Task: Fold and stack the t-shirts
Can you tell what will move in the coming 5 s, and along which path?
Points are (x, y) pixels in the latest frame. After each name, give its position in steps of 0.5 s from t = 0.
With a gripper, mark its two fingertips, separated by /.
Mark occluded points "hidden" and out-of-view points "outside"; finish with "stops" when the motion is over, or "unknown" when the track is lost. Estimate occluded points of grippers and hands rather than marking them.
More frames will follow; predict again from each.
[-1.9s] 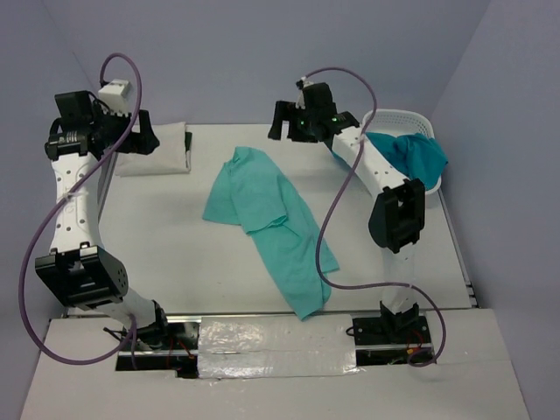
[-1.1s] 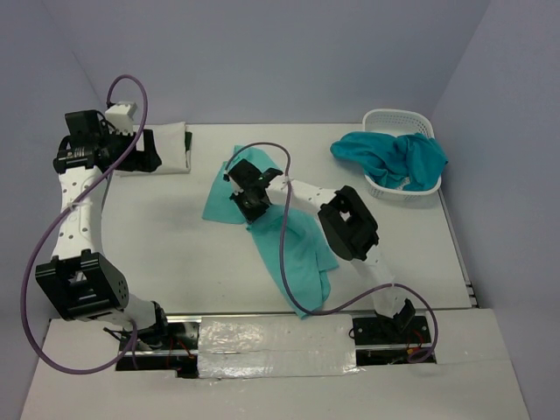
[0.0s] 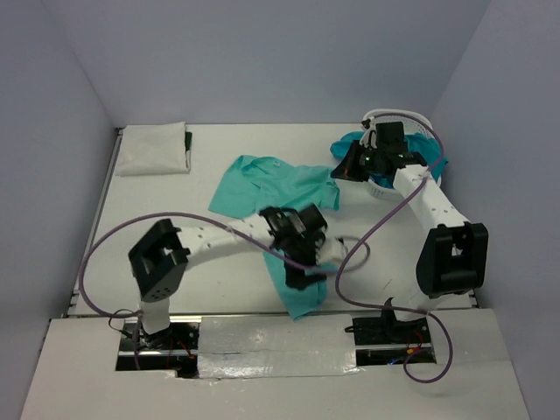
light turquoise t-shirt: (281, 219) (281, 217) (292, 203) (284, 171) (275, 137) (266, 104) (256, 145) (260, 191) (265, 196) stops
robot's left gripper: (302, 260)/(303, 286) (311, 301)/(305, 322) (275, 236)/(275, 236) (144, 126)/(144, 126) (156, 78)/(156, 78) (147, 57)/(147, 57) (166, 108)/(166, 108) (181, 158)/(189, 162) (195, 184)/(203, 186) (192, 218)/(202, 218) (190, 224)/(200, 224)
robot's right gripper: (332, 174)/(332, 174) (335, 172)/(335, 172) (350, 162)/(350, 162) (396, 91)/(396, 91) (366, 37)/(366, 37) (354, 54)/(354, 54) (340, 135)/(340, 135) (324, 145)/(324, 145) (322, 159)/(322, 159) (325, 164)/(325, 164) (327, 164)/(327, 164)

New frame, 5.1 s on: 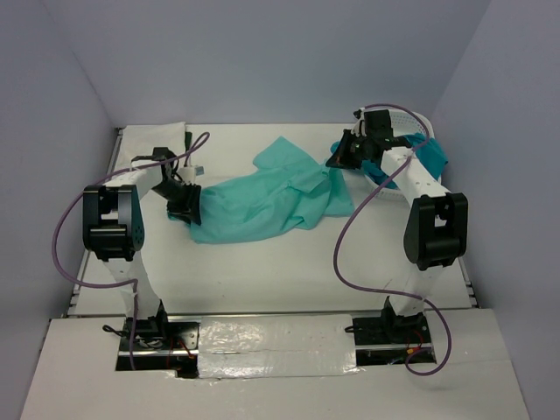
light turquoise t-shirt: (266, 197) (266, 197) (272, 109) (275, 121) (270, 190) (260, 219) (261, 216) (261, 210) (261, 211) (261, 211) (264, 224)
robot's left gripper: (193, 223)/(201, 223) (198, 221)/(198, 221) (167, 67)/(167, 67) (166, 90)/(166, 90) (170, 239)/(170, 239) (152, 273)/(152, 273) (156, 230)/(156, 230) (164, 221)/(164, 221) (147, 215)/(165, 217) (158, 246)/(171, 246) (159, 256)/(159, 256)
robot's right gripper: (327, 164)/(327, 164) (328, 164)/(328, 164) (367, 53)/(367, 53) (375, 107)/(375, 107) (344, 245)/(344, 245) (340, 267)/(340, 267) (332, 231)/(332, 231) (335, 215)/(335, 215) (332, 202)/(353, 210) (334, 245)/(345, 251) (349, 255)/(349, 255)

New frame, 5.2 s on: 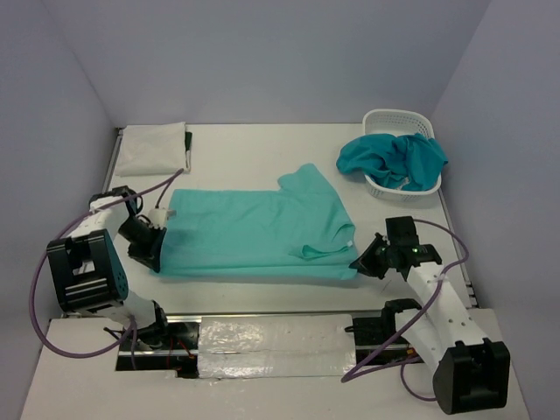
light turquoise t-shirt: (265, 230) (263, 245) (263, 245) (263, 245) (262, 247) (254, 260) (254, 265) stops
robot's left gripper: (157, 270)/(157, 270) (132, 273)/(147, 275) (147, 202)/(163, 201) (165, 202)/(181, 199) (182, 205)/(182, 205) (168, 210)/(168, 210) (166, 247)/(166, 247) (164, 241)/(164, 241) (164, 207)/(164, 207) (167, 243)/(167, 243) (144, 240)/(160, 250)
robot's right gripper: (352, 266)/(352, 267) (352, 251)/(375, 271) (291, 158)/(313, 162) (294, 171)/(314, 173) (306, 181)/(306, 181) (328, 221)/(328, 221) (326, 248)/(326, 248) (322, 243)/(322, 243) (317, 207)/(317, 207) (327, 242)/(327, 242) (321, 251)/(336, 250)

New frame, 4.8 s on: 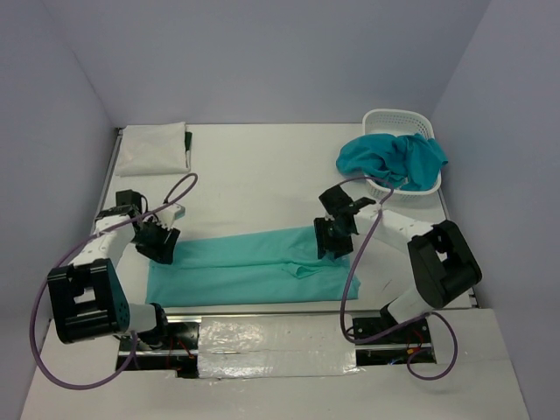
light turquoise t-shirt: (254, 269) (254, 269) (254, 269) (254, 271) (255, 270) (252, 261) (249, 230) stops
robot's left gripper: (159, 254)/(172, 261) (155, 239)/(161, 244) (164, 256)/(169, 259) (151, 260)/(163, 274) (140, 245)/(162, 254) (156, 249)/(156, 249) (157, 198)/(170, 203) (153, 182)/(166, 186) (169, 205)/(178, 208) (162, 216)/(173, 219) (152, 210)/(169, 215)
robot's right gripper: (319, 256)/(334, 256) (322, 239)/(327, 238) (290, 250)/(293, 249) (297, 262)/(300, 261) (324, 225)/(344, 228) (328, 225)/(328, 225) (320, 199)/(331, 202) (324, 194)/(345, 197) (315, 202)/(327, 203) (300, 217)/(312, 216) (304, 220)/(321, 219)

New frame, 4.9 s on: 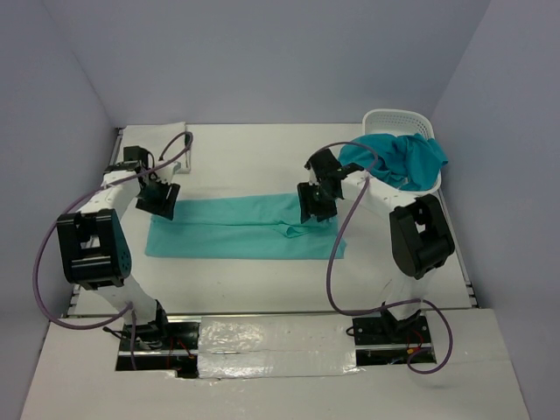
robot's left gripper: (156, 213)/(172, 218) (154, 214)/(169, 217) (162, 215)/(162, 215) (162, 189)/(162, 189) (165, 213)/(165, 213) (156, 221)/(165, 225) (182, 200)/(190, 205) (182, 225)/(184, 226) (181, 215)/(189, 220) (170, 178)/(185, 185) (153, 195)/(171, 201)
robot's right gripper: (302, 221)/(317, 220) (304, 224)/(321, 223) (314, 223)/(314, 223) (315, 196)/(315, 196) (323, 220)/(323, 220) (318, 223)/(331, 224) (314, 201)/(319, 201) (298, 239)/(298, 239) (299, 234)/(301, 234) (324, 220)/(340, 225) (332, 248)/(344, 254)

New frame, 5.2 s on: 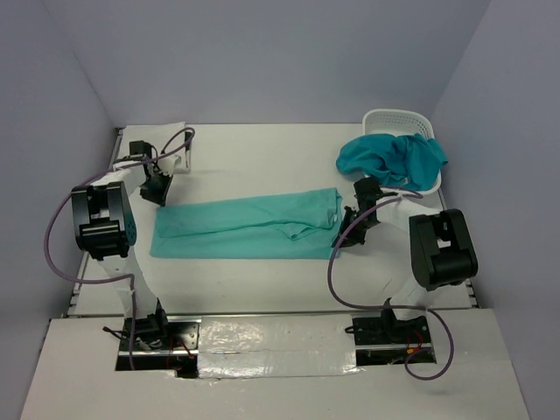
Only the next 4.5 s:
light turquoise t-shirt: (250, 228) (239, 219) (240, 214) (241, 210) (242, 207) (242, 207) (249, 211) (265, 221) (270, 228) (270, 228)
robot's left gripper: (163, 205)/(164, 205) (157, 237)/(157, 237) (169, 255)/(171, 257) (160, 248)/(164, 250) (142, 236)/(150, 237) (137, 223)/(150, 225) (143, 219)/(154, 222) (230, 208)/(228, 228) (225, 296)/(205, 311) (243, 277)/(222, 292)
robot's right gripper: (334, 246)/(334, 246) (322, 191)/(322, 191) (300, 153)/(316, 159) (301, 138)/(324, 147) (251, 251)/(263, 256) (206, 273)/(222, 284) (208, 278)/(208, 278) (268, 298)/(268, 298) (270, 301)/(276, 304) (271, 300)/(281, 304)

